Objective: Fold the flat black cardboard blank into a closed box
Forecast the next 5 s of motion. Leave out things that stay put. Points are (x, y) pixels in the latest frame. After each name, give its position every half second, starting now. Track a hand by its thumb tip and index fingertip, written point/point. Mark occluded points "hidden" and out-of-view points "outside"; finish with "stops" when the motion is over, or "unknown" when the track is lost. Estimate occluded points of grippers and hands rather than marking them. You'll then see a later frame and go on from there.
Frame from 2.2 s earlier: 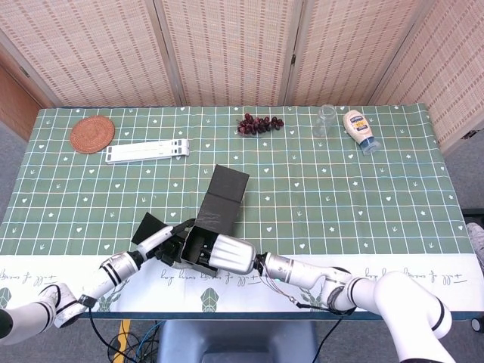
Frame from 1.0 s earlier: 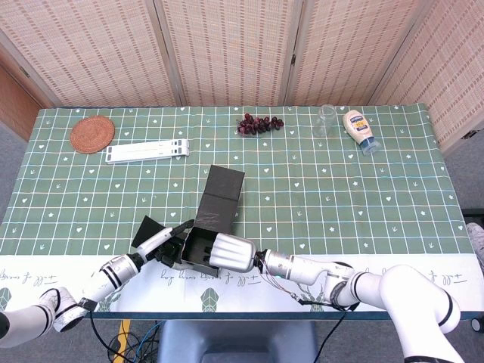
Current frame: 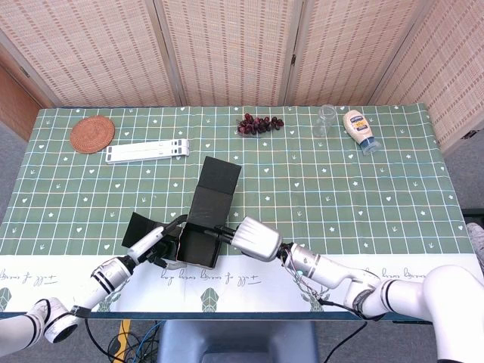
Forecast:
black cardboard box: (200, 216) (194, 217) (191, 219) (187, 219) (183, 219) (183, 219) (182, 220) (180, 219) (182, 211) (196, 197) (201, 194)
left robot hand: (186, 265)/(187, 216) (180, 266)/(181, 217) (172, 265)/(174, 214) (163, 262)/(165, 209) (160, 259)/(160, 206) (159, 261)/(159, 207) (155, 260)/(154, 205) (151, 255)/(147, 201) (137, 241)/(125, 187) (114, 230)/(94, 178) (123, 233)/(108, 178)
right robot hand: (236, 251)/(206, 231) (256, 250)/(224, 219) (242, 244)/(209, 212) (232, 239)/(201, 206) (230, 247)/(204, 208) (229, 263)/(212, 216) (216, 261)/(206, 216) (211, 258)/(206, 217) (211, 250)/(210, 209) (221, 241)/(227, 199) (224, 242)/(233, 197)

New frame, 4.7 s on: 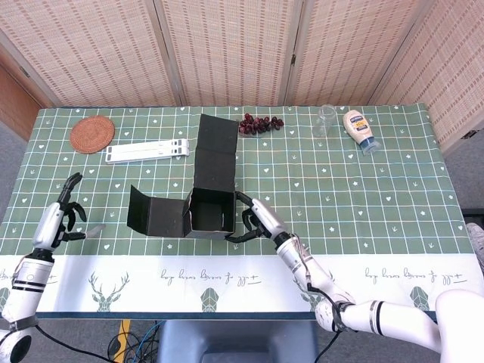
black cardboard box: (203, 191) (201, 196) (201, 200) (203, 204) (205, 207) (207, 211) (208, 214) (209, 217) (209, 219) stops
left robot hand: (104, 226)/(82, 175) (135, 235)/(123, 179) (156, 238)/(147, 180) (166, 240)/(158, 186) (180, 247)/(183, 199) (188, 251)/(197, 213) (192, 255)/(202, 223) (194, 258)/(203, 231) (195, 259)/(203, 235) (196, 262)/(204, 239) (195, 264)/(204, 241)
right robot hand: (226, 237)/(235, 194) (222, 244)/(231, 200) (220, 250)/(227, 207) (220, 255)/(225, 213) (222, 257)/(225, 216) (226, 259)/(227, 219) (229, 261)/(228, 221) (231, 264)/(229, 224) (232, 266)/(230, 227) (233, 268)/(231, 229) (233, 270)/(231, 230)

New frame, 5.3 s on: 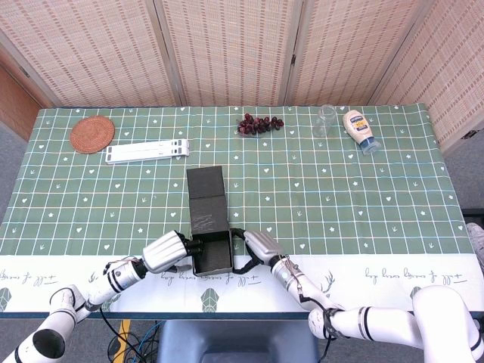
black cardboard box: (209, 222) (209, 225) (209, 226) (213, 223) (216, 212) (202, 211) (206, 210) (209, 211) stops
left robot hand: (194, 265)/(203, 242) (194, 270)/(205, 247) (194, 271)/(206, 249) (196, 267)/(205, 242) (188, 261)/(203, 229) (173, 253)/(184, 214) (169, 253)/(169, 203) (168, 256)/(163, 201) (172, 263)/(168, 211) (190, 267)/(187, 219) (202, 262)/(192, 217)
right robot hand: (233, 271)/(230, 231) (233, 272)/(230, 232) (233, 273)/(230, 233) (234, 271)/(232, 231) (235, 262)/(236, 222) (226, 259)/(222, 215) (230, 260)/(227, 216) (239, 262)/(235, 214) (255, 249)/(252, 193) (269, 241)/(269, 182) (274, 241)/(274, 183)

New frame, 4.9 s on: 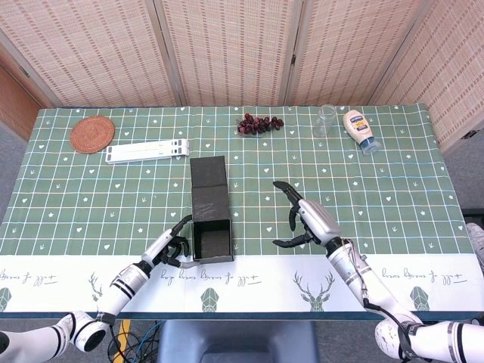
black cardboard box: (211, 211) (210, 209) (208, 206) (204, 206) (213, 220) (214, 243) (209, 241) (205, 238) (203, 238) (202, 236) (199, 230)
left robot hand: (200, 262)/(192, 216) (206, 261)/(194, 218) (204, 258)/(190, 217) (196, 264)/(184, 219) (202, 274)/(193, 226) (202, 267)/(197, 221) (191, 255)/(191, 212) (191, 252)/(187, 209) (189, 254)/(184, 208) (174, 249)/(166, 201) (155, 241)/(144, 192)
right robot hand: (273, 241)/(273, 183) (277, 240)/(278, 183) (277, 235)/(281, 180) (252, 225)/(257, 176) (222, 211)/(221, 161) (194, 218)/(199, 162) (203, 244)/(191, 190) (209, 247)/(184, 200) (211, 247)/(184, 203) (214, 246)/(186, 208) (212, 244)/(189, 215)

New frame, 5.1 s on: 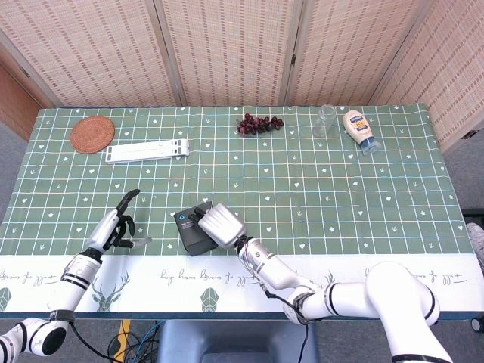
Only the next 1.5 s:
left robot hand: (151, 240)/(140, 191) (148, 238)/(135, 189) (135, 235)/(125, 185) (98, 247)/(90, 196)
right robot hand: (212, 244)/(190, 216) (214, 244)/(192, 218) (248, 229)/(230, 200) (321, 234)/(312, 201)

